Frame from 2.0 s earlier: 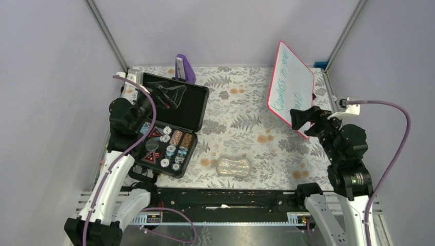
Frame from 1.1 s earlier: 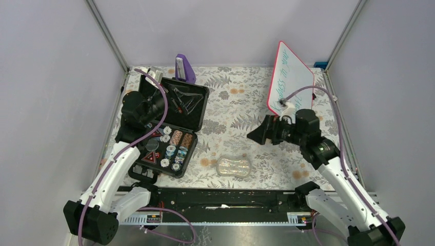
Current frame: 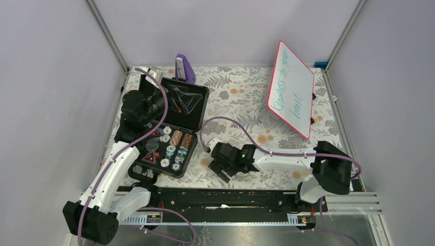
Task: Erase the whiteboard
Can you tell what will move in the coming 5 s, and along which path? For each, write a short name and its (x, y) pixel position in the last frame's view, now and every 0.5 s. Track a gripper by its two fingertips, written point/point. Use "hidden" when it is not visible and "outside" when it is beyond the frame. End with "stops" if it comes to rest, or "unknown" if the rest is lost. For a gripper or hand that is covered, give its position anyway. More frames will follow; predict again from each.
silver cleaning sponge: (233, 166) (233, 166) (233, 166) (233, 164) (241, 155) (255, 143) (276, 124) (293, 109) (287, 112) (282, 111) (277, 109)
robot's left gripper: (187, 87)/(201, 94) (188, 87)/(202, 94) (188, 87)/(202, 94) (188, 87)/(202, 94) (188, 87)/(202, 94) (195, 91)/(208, 96) (225, 107)/(237, 113) (254, 99)/(263, 100) (265, 101)/(271, 101) stops
robot's right gripper: (223, 176)/(233, 163) (224, 174)/(230, 166) (222, 161)/(226, 158) (220, 162)/(231, 156) (229, 154)/(229, 154) (251, 135)/(251, 135) (284, 103)/(284, 103) (292, 100)/(292, 100) (283, 105)/(283, 105) (280, 104)/(280, 104) (272, 104)/(272, 104)

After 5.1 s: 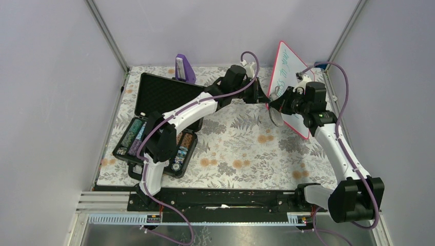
silver cleaning sponge: (276, 109) (281, 110) (289, 116) (278, 109) (286, 114) (276, 109) (278, 110) (278, 111) (277, 112) (276, 112) (273, 110)
robot's left gripper: (268, 101)/(269, 101) (267, 101)/(268, 101) (267, 101)/(268, 101) (266, 100)/(267, 100) (267, 100)/(268, 100) (266, 100)/(268, 100) (264, 102)/(272, 102) (258, 98)/(264, 97) (260, 100)/(262, 99) (261, 101)/(263, 100) (264, 101)/(265, 101)
robot's right gripper: (271, 104)/(271, 104) (279, 105)/(279, 105) (287, 112)/(287, 112) (270, 102)/(270, 102) (285, 111)/(285, 111) (269, 102)/(269, 102) (275, 104)/(275, 104) (274, 106)/(274, 106) (273, 107)/(273, 107) (273, 107)/(273, 107) (267, 105)/(267, 105)

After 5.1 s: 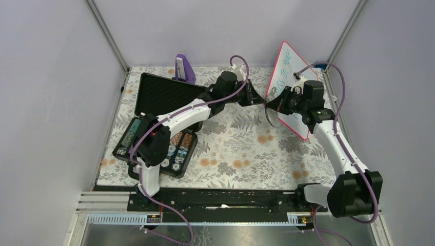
silver cleaning sponge: (272, 109) (283, 112) (279, 102) (278, 102) (285, 106) (282, 106) (280, 104) (285, 106) (283, 104) (291, 105) (275, 93)
robot's left gripper: (264, 101)/(264, 101) (264, 100)/(265, 100) (266, 94)/(273, 94) (266, 99)/(269, 98) (267, 101)/(270, 101) stops
robot's right gripper: (268, 104)/(268, 104) (280, 106)/(280, 106) (276, 94)/(276, 94) (275, 95)/(275, 95) (286, 103)/(286, 103) (283, 104)/(283, 104) (274, 96)/(274, 96) (284, 102)/(284, 102) (268, 96)/(268, 96) (289, 100)/(289, 100) (271, 88)/(271, 88)

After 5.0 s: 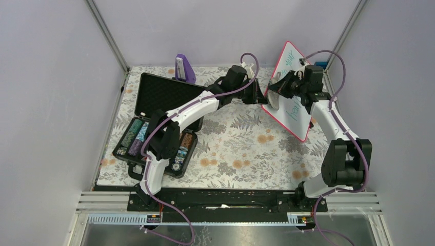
silver cleaning sponge: (274, 92) (291, 99) (282, 90) (287, 91) (284, 90) (279, 82) (279, 82) (283, 84) (300, 98) (302, 101) (284, 92)
robot's right gripper: (270, 87)/(270, 87) (289, 94)/(289, 94) (274, 86)/(274, 86) (284, 85)/(284, 85) (287, 89)/(287, 89) (274, 77)/(274, 77) (291, 86)/(291, 86) (274, 78)/(274, 78) (300, 96)/(300, 96) (300, 97)/(300, 97) (282, 87)/(282, 87)

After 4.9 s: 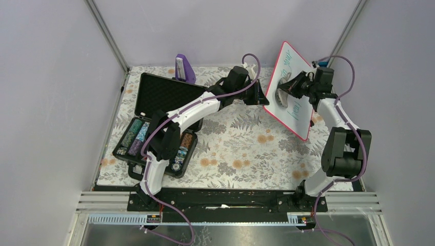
silver cleaning sponge: (283, 92) (293, 100) (297, 107) (293, 107) (298, 114) (293, 111) (299, 115) (289, 110) (294, 116) (295, 121) (290, 117)
robot's right gripper: (281, 87)/(281, 87) (302, 105)/(302, 105) (288, 98)/(288, 98) (297, 106)/(297, 106) (298, 110)/(298, 110) (287, 105)/(287, 105) (299, 112)/(299, 112) (284, 104)/(284, 104) (296, 114)/(296, 114) (289, 115)/(289, 115) (289, 113)/(289, 113)

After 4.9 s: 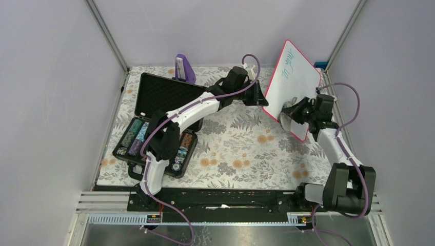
silver cleaning sponge: (287, 116) (286, 115) (284, 110) (292, 103) (299, 94) (298, 72) (292, 73) (295, 78) (293, 78) (290, 76) (300, 82)
robot's left gripper: (267, 104)/(268, 104) (267, 104)/(268, 104) (268, 105)/(269, 105) (268, 113)/(276, 114) (263, 102)/(274, 103) (258, 91)/(268, 91) (266, 85)/(273, 85) (269, 87)/(272, 86) stops
robot's right gripper: (285, 110)/(285, 110) (297, 119)/(297, 119) (280, 105)/(280, 105) (284, 105)/(284, 105) (299, 85)/(299, 85) (297, 63)/(297, 63) (290, 67)/(290, 67) (294, 72)/(294, 72) (294, 77)/(294, 77) (277, 68)/(277, 68) (297, 78)/(297, 78)

